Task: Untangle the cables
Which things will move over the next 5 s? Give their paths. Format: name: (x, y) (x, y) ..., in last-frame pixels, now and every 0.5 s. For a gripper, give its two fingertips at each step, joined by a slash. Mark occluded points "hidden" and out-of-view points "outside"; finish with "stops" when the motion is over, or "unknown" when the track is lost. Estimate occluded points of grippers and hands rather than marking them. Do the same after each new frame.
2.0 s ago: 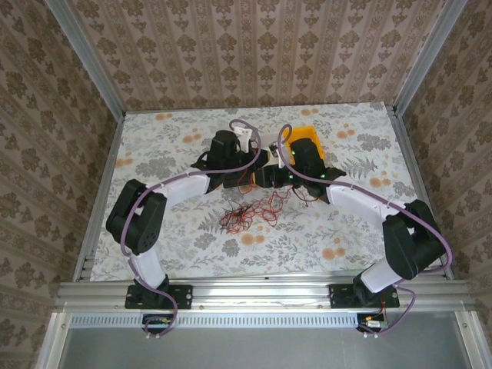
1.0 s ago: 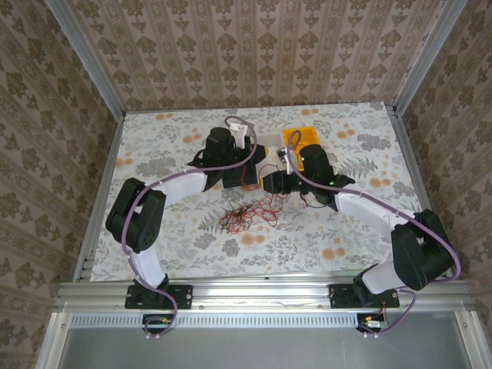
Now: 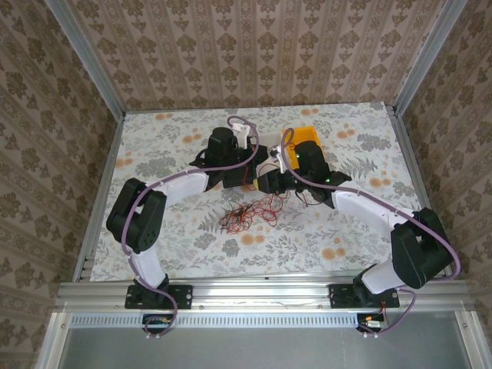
red cable: (257, 172) (285, 158) (303, 150) stops
red cable: (283, 200) (283, 200) (283, 200) (283, 200) (283, 200) (283, 200) (285, 200) (296, 199) (303, 198) stops
robot's left gripper: (269, 150)/(270, 150) (228, 149)/(248, 145) (191, 150)/(215, 142) (190, 158)/(216, 150) (191, 159)/(216, 151) (205, 156)/(229, 150) (230, 146)/(250, 144) (234, 151)/(253, 149) (236, 151)/(255, 150) (236, 150)/(256, 149) (240, 152)/(259, 151)
robot's right gripper: (254, 182)/(258, 181) (283, 163)/(283, 163) (303, 148)/(303, 148) (302, 146)/(302, 146) (296, 144)/(297, 144) (299, 140)/(300, 140) (308, 154)/(309, 154) (322, 195)/(324, 196) (311, 200)/(312, 200) (308, 202)/(309, 203) (303, 187)/(315, 192)

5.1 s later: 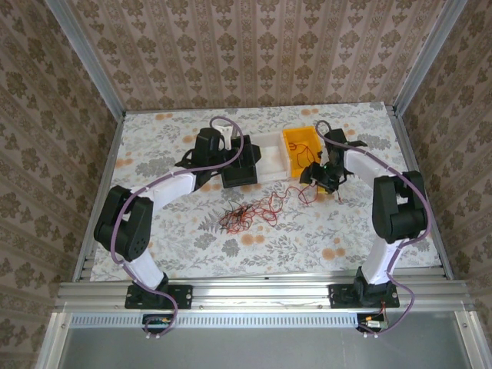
red cable: (304, 194) (310, 192) (311, 192) (310, 192) (320, 169) (314, 169) (314, 167) (314, 165) (312, 162) (304, 157) (303, 158)
red cable: (263, 210) (264, 209) (264, 209) (266, 208) (271, 203) (270, 201) (269, 196) (266, 190) (258, 178) stops
robot's left gripper: (240, 152)/(259, 151) (239, 152)/(259, 151) (239, 152)/(258, 151) (239, 151)/(258, 150) (244, 153)/(263, 154) (282, 164)/(294, 176) (284, 168)/(292, 177) (268, 172)/(268, 172) (255, 159)/(255, 159) stops
robot's right gripper: (303, 184)/(316, 190) (310, 181)/(323, 185) (318, 185)/(324, 186) (322, 182)/(322, 182) (330, 156)/(331, 156) (318, 159)/(319, 159) (311, 159)/(311, 159) (332, 158)/(332, 158) (315, 149)/(316, 149) (297, 149)/(298, 149) (294, 145)/(305, 144)

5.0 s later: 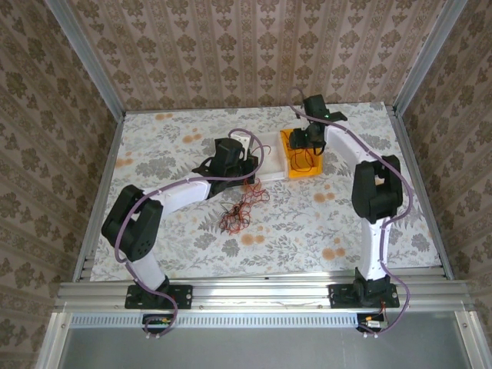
red cable: (303, 158) (304, 160) (306, 161) (306, 161) (306, 161) (305, 160) (304, 159) (299, 151) (298, 145) (298, 148) (298, 152)
robot's left gripper: (255, 160)/(255, 160) (257, 160)/(257, 160) (258, 160)/(258, 160) (261, 160)/(261, 160) (262, 160)/(262, 160) (263, 160)/(263, 160) (266, 160)/(266, 160) stops
robot's right gripper: (294, 144)/(305, 143) (299, 139)/(309, 139) (326, 147)/(334, 152) (323, 135)/(328, 145) (321, 142)/(325, 152) (321, 142)/(322, 143) (322, 138)/(322, 138) (307, 130)/(308, 130) (307, 118)/(307, 118) (294, 149)/(294, 149) (294, 154)/(294, 155)

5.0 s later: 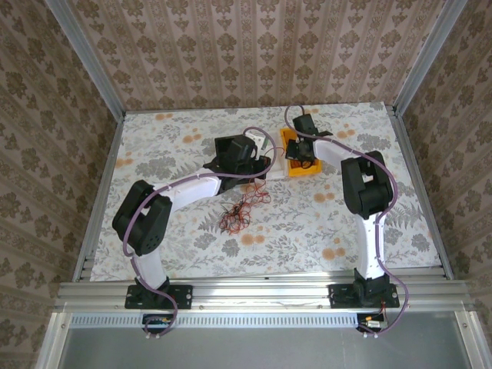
red cable: (263, 179) (262, 179) (262, 179) (261, 178) (260, 183) (259, 189) (260, 193) (260, 195) (262, 195) (270, 194) (278, 193)
red and black cable bundle: (239, 213) (239, 213) (239, 213) (239, 213) (238, 214) (238, 214) (238, 214) (238, 214) (238, 214) (245, 214) (251, 214)
robot's left gripper: (268, 161)/(268, 161) (268, 161)/(268, 161) (267, 161)/(267, 161) (267, 162)/(267, 162) (271, 161)/(271, 161) (257, 165)/(273, 168) (224, 164)/(243, 165) (230, 178)/(249, 182) (231, 184)/(250, 190) (258, 192)/(260, 193) (254, 198)/(258, 200)
robot's right gripper: (294, 155)/(294, 155) (295, 145)/(300, 146) (297, 143)/(305, 146) (267, 184)/(275, 183) (255, 189)/(263, 186) (264, 188)/(273, 185) (260, 196)/(269, 192) (258, 193)/(266, 190) (264, 193)/(265, 193) (283, 189)/(283, 189) (297, 174)/(298, 174)

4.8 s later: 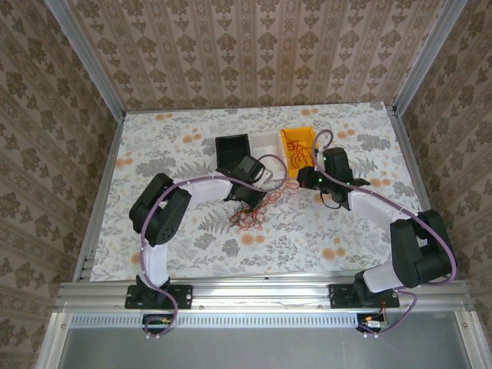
red cable: (277, 193) (280, 192) (288, 188) (315, 173) (335, 158) (323, 146) (304, 142) (298, 149) stops
red and black cable bundle: (250, 213) (251, 214) (252, 213) (244, 213) (240, 217) (243, 219) stops
robot's left gripper: (258, 198)/(258, 198) (248, 185)/(263, 196) (273, 201)/(276, 204) (253, 199)/(253, 199) (257, 203)/(257, 203) (265, 203)/(265, 203) stops
robot's right gripper: (298, 175)/(298, 175) (298, 177)/(298, 177) (299, 174)/(299, 174) (343, 174)/(343, 174) (346, 172)/(346, 172) (320, 142)/(320, 142) (294, 127)/(294, 128) (294, 138)/(294, 138) (304, 141)/(305, 142) (296, 148)/(297, 148) (298, 153)/(301, 153)

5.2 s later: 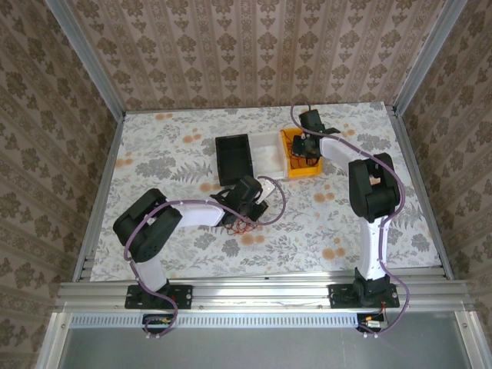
red and black cable bundle: (244, 219) (244, 219) (255, 217) (255, 216) (254, 216) (253, 215) (253, 215) (253, 215) (255, 214) (263, 207) (259, 203)
robot's left gripper: (262, 201)/(262, 201) (263, 202)/(263, 203) (266, 186)/(280, 202) (242, 189)/(258, 202) (242, 207)/(252, 216) (249, 211)/(249, 211) (248, 210)/(249, 210) (248, 210)/(249, 210) (248, 210)/(248, 210) (248, 207)/(249, 207) (244, 206)/(245, 206)
robot's right gripper: (297, 150)/(301, 151) (301, 141)/(312, 144) (304, 157)/(315, 160) (281, 189)/(293, 188) (278, 204)/(289, 201) (268, 207)/(277, 203) (262, 200)/(270, 197) (259, 203)/(266, 200) (265, 200)/(265, 200) (309, 188)/(309, 188) (347, 179)/(347, 179)

